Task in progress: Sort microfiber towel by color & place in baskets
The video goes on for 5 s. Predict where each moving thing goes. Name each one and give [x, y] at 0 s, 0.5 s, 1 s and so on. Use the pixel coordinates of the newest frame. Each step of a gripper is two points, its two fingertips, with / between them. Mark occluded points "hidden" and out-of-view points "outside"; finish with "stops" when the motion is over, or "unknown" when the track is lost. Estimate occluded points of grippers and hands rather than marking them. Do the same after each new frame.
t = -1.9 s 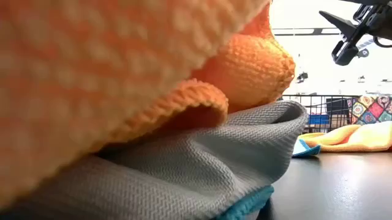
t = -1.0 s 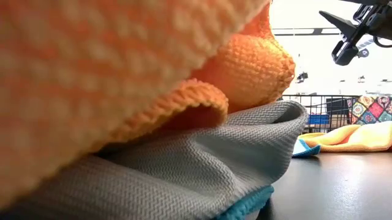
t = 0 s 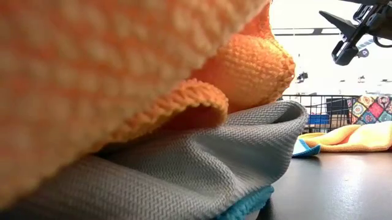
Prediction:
right gripper: [319, 12]/[330, 0] [319, 12]/[330, 0] [319, 12]/[330, 0] [318, 13]/[328, 0] [314, 23]/[320, 8] [313, 23]/[319, 8] [313, 23]/[319, 8] [310, 37]/[312, 24] [310, 37]/[312, 24] [313, 13]/[318, 1] [310, 2]/[314, 0]

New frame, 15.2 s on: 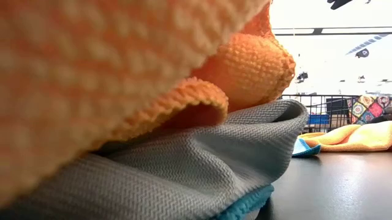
blue microfiber towel: [266, 144] [266, 144] [266, 144] [266, 144] [266, 144] [266, 144] [266, 144] [270, 144] [275, 144] [276, 144] [273, 140]
right gripper: [333, 9]/[328, 2] [333, 9]/[328, 2] [333, 9]/[329, 2] [333, 9]/[329, 2] [334, 10]/[330, 3] [336, 14]/[333, 7] [337, 15]/[333, 8] [337, 16]/[333, 8] [337, 16]/[334, 9] [336, 17]/[331, 10] [335, 17]/[330, 10]
left gripper: outside outside outside outside outside [232, 104]/[263, 106] [239, 127]/[271, 129] [250, 140]/[272, 141] [262, 140]/[269, 140] [264, 139]/[269, 140] [258, 123]/[263, 124]

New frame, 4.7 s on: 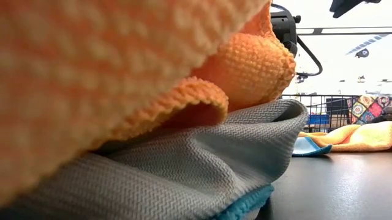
blue microfiber towel: [276, 144] [271, 137] hidden hidden hidden hidden hidden hidden hidden hidden hidden
left gripper: [264, 139]/[269, 140] [254, 112]/[259, 113] outside outside outside outside outside outside outside outside outside

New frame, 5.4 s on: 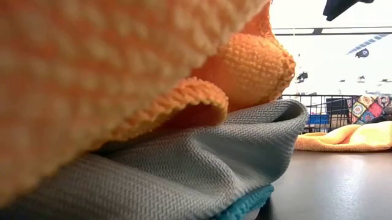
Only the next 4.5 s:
right gripper: [328, 20]/[323, 14] [328, 20]/[323, 14] [328, 20]/[323, 14] [326, 23]/[321, 17] [324, 26]/[317, 21] [322, 30]/[315, 25] [322, 32]/[314, 28] stops

